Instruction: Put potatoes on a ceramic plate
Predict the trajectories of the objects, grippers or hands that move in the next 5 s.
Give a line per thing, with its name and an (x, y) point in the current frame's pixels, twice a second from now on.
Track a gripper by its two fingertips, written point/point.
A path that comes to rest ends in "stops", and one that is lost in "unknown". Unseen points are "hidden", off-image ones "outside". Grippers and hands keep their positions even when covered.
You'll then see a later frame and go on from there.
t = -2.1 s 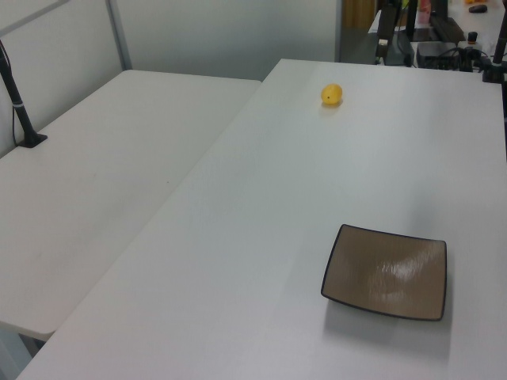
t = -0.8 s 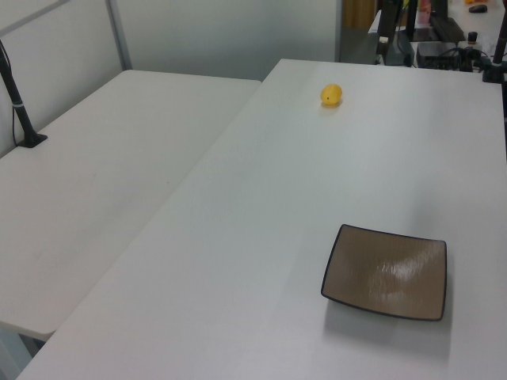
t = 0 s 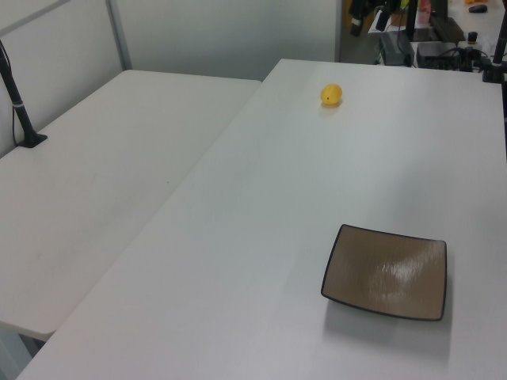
yellow potato: (331, 95) (331, 95) (331, 95) (331, 95) (331, 95) (331, 95) (331, 95) (333, 94) (333, 92) (328, 72) (331, 58)
gripper: (378, 31)/(354, 37) (360, 29)/(331, 29) (346, 41)/(317, 36) (338, 60)/(311, 53) (343, 82)/(318, 74) (345, 90)/(320, 84) (345, 97)/(320, 90) (343, 99)/(322, 94) (341, 98)/(323, 94) (335, 76)/(317, 72) (331, 56)/(312, 55)

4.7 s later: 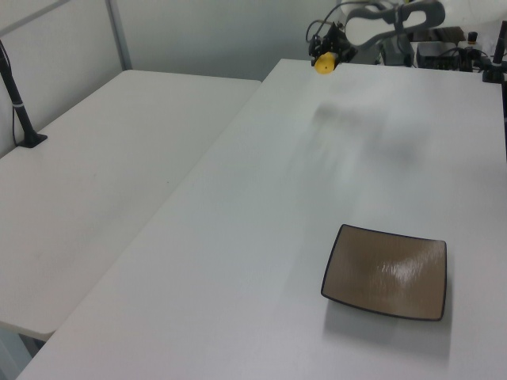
yellow potato: (326, 63) (334, 55) (353, 60) (391, 97) (414, 147) (399, 214) (387, 255) (385, 268) (387, 273) (391, 274) (391, 274)
gripper: (332, 69)/(313, 65) (335, 52)/(315, 52) (357, 60)/(340, 66) (397, 97)/(391, 108) (415, 146)/(417, 160) (401, 209)/(400, 227) (388, 256)/(386, 276) (386, 264)/(383, 285) (382, 247)/(377, 275) (393, 136)/(379, 157) (397, 63)/(382, 77)

